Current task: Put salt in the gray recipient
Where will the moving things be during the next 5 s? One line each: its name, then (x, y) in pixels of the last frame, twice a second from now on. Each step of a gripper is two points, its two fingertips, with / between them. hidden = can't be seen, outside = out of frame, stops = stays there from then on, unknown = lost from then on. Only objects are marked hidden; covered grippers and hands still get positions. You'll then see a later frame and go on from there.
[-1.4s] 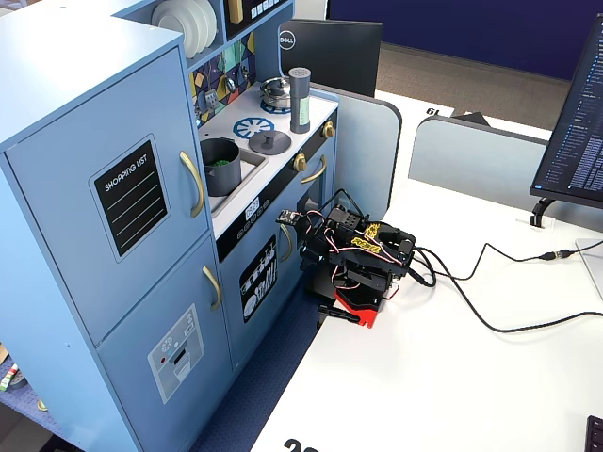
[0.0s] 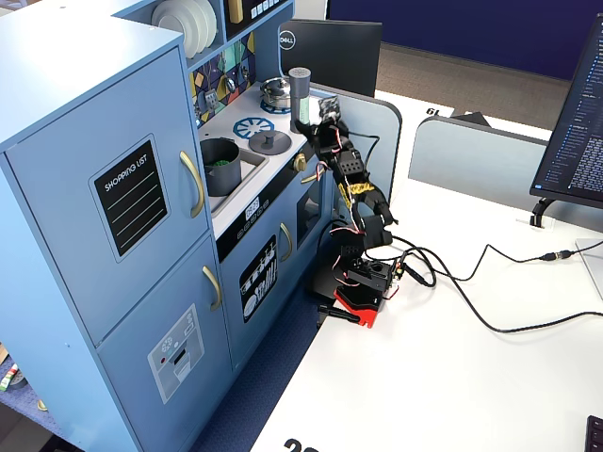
gray salt shaker: (300, 100) (299, 100) (299, 100) (288, 91) (269, 86) (230, 105) (212, 120) (210, 124) (205, 115) (205, 115) (245, 91)
black robot gripper: (296, 122)/(318, 122) (283, 113)/(312, 113) (271, 104)/(305, 104) (267, 85)/(293, 90) (258, 72)/(273, 86) (225, 87)/(225, 117) (209, 103)/(200, 132) (206, 109)/(199, 135) (201, 97)/(197, 127) (200, 94)/(196, 126) (235, 79)/(244, 95)

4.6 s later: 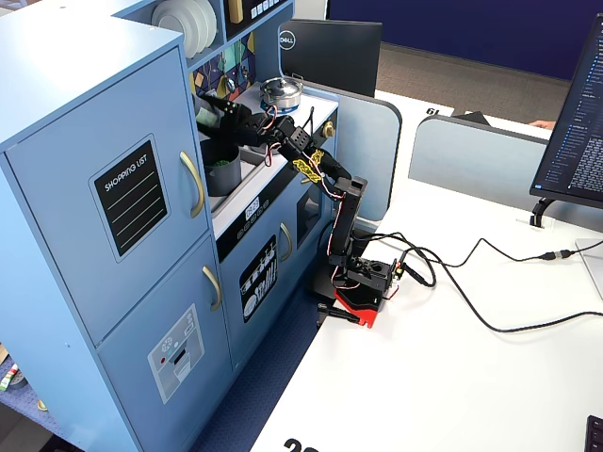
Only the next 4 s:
gray salt shaker: (205, 116) (255, 85) (288, 72) (295, 86) (297, 96) (297, 100) stops
black robot gripper: (200, 94)/(196, 126) (244, 75)/(255, 87) (273, 69)/(294, 69) (281, 82)/(301, 83) (284, 93)/(303, 94) (284, 98)/(304, 99) (278, 98)/(307, 101) (302, 127)/(316, 125) (299, 254)/(304, 252)

